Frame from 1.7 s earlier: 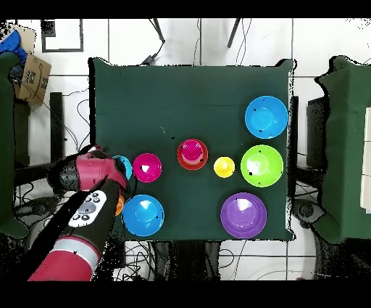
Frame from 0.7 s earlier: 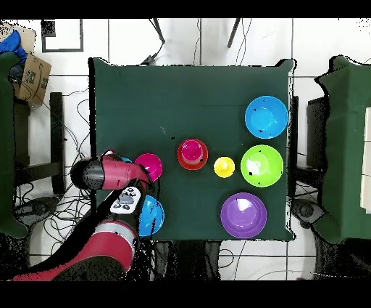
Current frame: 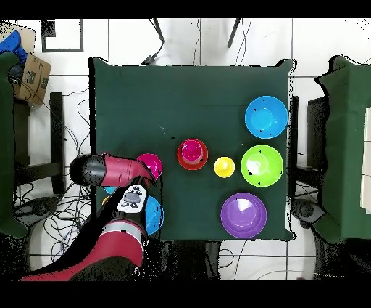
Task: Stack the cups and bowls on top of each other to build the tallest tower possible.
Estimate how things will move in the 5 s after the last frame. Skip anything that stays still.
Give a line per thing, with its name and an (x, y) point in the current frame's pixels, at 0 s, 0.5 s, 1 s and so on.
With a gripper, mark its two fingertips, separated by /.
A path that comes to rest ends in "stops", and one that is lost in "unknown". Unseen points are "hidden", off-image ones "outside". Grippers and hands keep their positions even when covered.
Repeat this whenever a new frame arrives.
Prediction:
small light blue bowl: (115, 180) (115, 179) (115, 179) hidden hidden hidden hidden (147, 164) (185, 162) (197, 163) (194, 159)
gripper: (114, 163)/(121, 171) (112, 164)/(118, 173) (106, 169)/(112, 177) (109, 174)/(109, 174) (107, 174)/(107, 174) (107, 177)/(107, 177) (112, 169)/(112, 169) (136, 154)/(136, 154) (177, 148)/(177, 148) (191, 152)/(191, 152) (184, 149)/(184, 149)

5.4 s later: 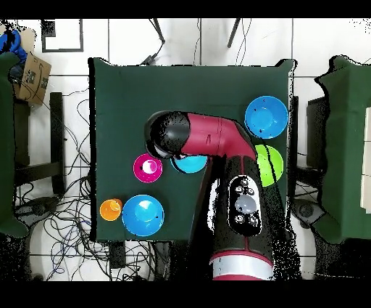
small light blue bowl: (190, 155) (191, 154) (194, 156) (193, 151) (190, 145) (189, 145) (192, 148) (195, 149) (196, 150) stops
gripper: (179, 144)/(179, 144) (180, 146)/(180, 146) (183, 147)/(183, 147) (181, 141)/(181, 141) (177, 134)/(177, 134) (177, 135)/(177, 135) (182, 139)/(182, 139) (183, 139)/(183, 139) (185, 141)/(185, 141) (183, 143)/(183, 143) (182, 144)/(182, 144)

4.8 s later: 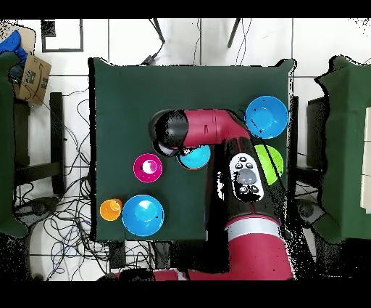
small light blue bowl: (194, 152) (194, 153) (199, 155) (197, 159) (194, 165) (189, 168) (186, 169) (186, 169) (186, 168) (186, 167) (185, 162)
gripper: (182, 144)/(182, 144) (183, 145)/(183, 145) (185, 147)/(185, 147) (185, 151)/(185, 151) (183, 155)/(183, 155) (178, 156)/(178, 156) (174, 158)/(174, 158) (174, 158)/(174, 158) (174, 157)/(174, 157) (175, 157)/(175, 157) (175, 149)/(175, 149)

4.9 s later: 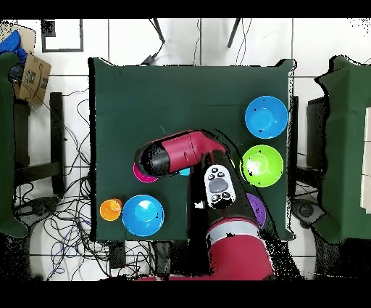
small light blue bowl: (185, 162) hidden hidden hidden hidden hidden hidden hidden (199, 151) (198, 149) (194, 140)
gripper: (175, 151)/(175, 151) (180, 146)/(180, 146) (183, 147)/(183, 147) (185, 148)/(185, 148) (187, 147)/(187, 147) (192, 143)/(192, 143) (192, 135)/(192, 135) (187, 130)/(187, 130) (186, 142)/(186, 142) (186, 140)/(186, 140) (181, 131)/(181, 131)

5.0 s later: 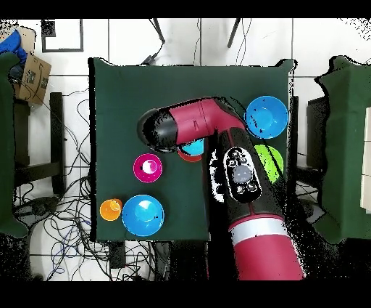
small light blue bowl: (194, 140) (194, 145) (191, 156) (185, 156) (183, 154) (185, 151) (188, 146) (188, 145) (187, 146) stops
gripper: (181, 131)/(181, 131) (179, 138)/(179, 138) (177, 149)/(177, 149) (171, 148)/(171, 148) (168, 148)/(168, 148) (172, 143)/(172, 143) (175, 138)/(175, 138) (175, 136)/(175, 136) (174, 138)/(174, 138) stops

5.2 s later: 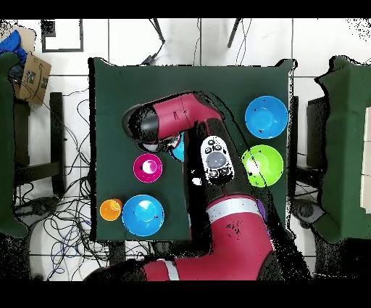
small light blue bowl: (185, 146) (191, 146) (194, 146) (194, 144) (192, 146) stops
gripper: (173, 139)/(173, 139) (178, 138)/(178, 138) (182, 137)/(182, 137) (180, 136)/(180, 136) (178, 139)/(178, 139) (178, 139)/(178, 139) (177, 138)/(179, 140) (173, 136)/(183, 142) (173, 136)/(183, 142) (172, 135)/(182, 140) (168, 124)/(179, 129)

